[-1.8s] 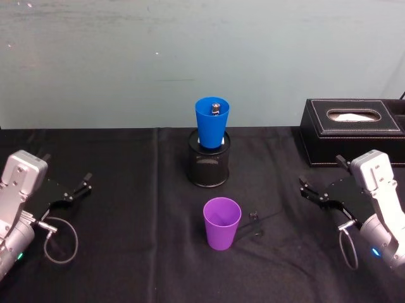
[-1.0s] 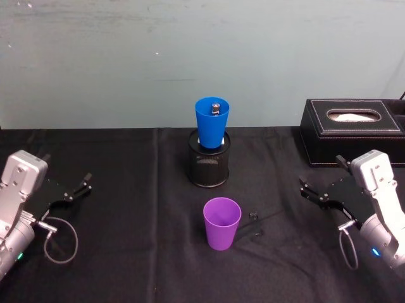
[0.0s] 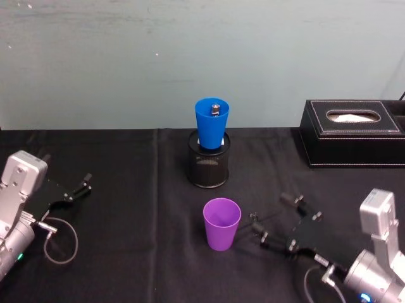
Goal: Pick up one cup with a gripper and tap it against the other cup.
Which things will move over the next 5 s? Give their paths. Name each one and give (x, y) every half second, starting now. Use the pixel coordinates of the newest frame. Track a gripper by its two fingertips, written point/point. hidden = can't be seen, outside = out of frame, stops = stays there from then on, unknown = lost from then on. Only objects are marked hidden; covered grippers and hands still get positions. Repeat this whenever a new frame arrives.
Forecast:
purple plastic cup: (221, 223) (221, 223) (221, 222) (221, 222) (221, 222) (222, 219) (223, 192) (221, 172) (220, 167) stops
robot's right gripper: (255, 225)/(282, 197) (224, 248)/(247, 217) (212, 231)/(236, 201) (207, 227)/(231, 199) (205, 227)/(230, 200) (207, 224)/(226, 202) (209, 194)/(227, 174) (205, 167)/(224, 147) stops

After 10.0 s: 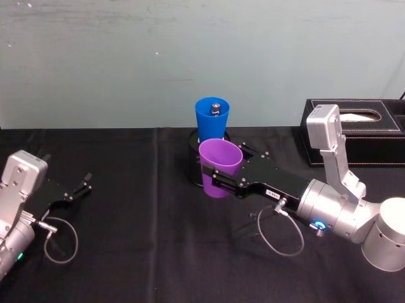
purple plastic cup: (220, 167) (220, 167) (211, 160) (209, 150) (212, 139) (214, 133) (215, 129) (216, 126) (217, 123) stops
robot's right gripper: (205, 167)/(223, 147) (204, 167)/(223, 147) (196, 162)/(214, 144) (194, 145)/(212, 129) (199, 135)/(217, 120) (199, 129)/(217, 114) (201, 125)/(220, 110) (201, 122)/(220, 108) (203, 120)/(222, 106) stops

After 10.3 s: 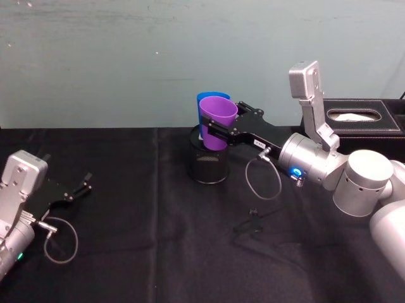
purple plastic cup: (218, 122) (216, 117) (215, 146) (223, 193) (227, 212) (227, 217) (230, 218) (232, 218) (231, 220) stops
robot's right gripper: (203, 119)/(222, 105) (202, 113)/(221, 99) (200, 145)/(219, 126) (209, 193)/(226, 173) (213, 213)/(230, 193) (212, 221)/(229, 199) (214, 221)/(232, 199) (218, 220)/(237, 200) (217, 221)/(235, 200) (214, 224)/(239, 196) (239, 168)/(271, 144)

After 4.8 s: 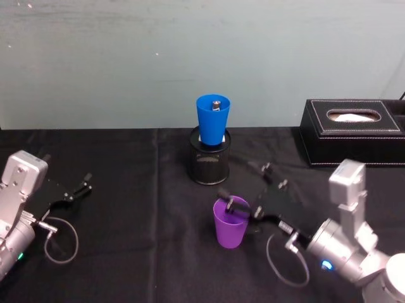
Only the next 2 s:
robot's right gripper: (219, 194)/(247, 166) (269, 161)/(305, 145) (276, 173)/(311, 160) stops

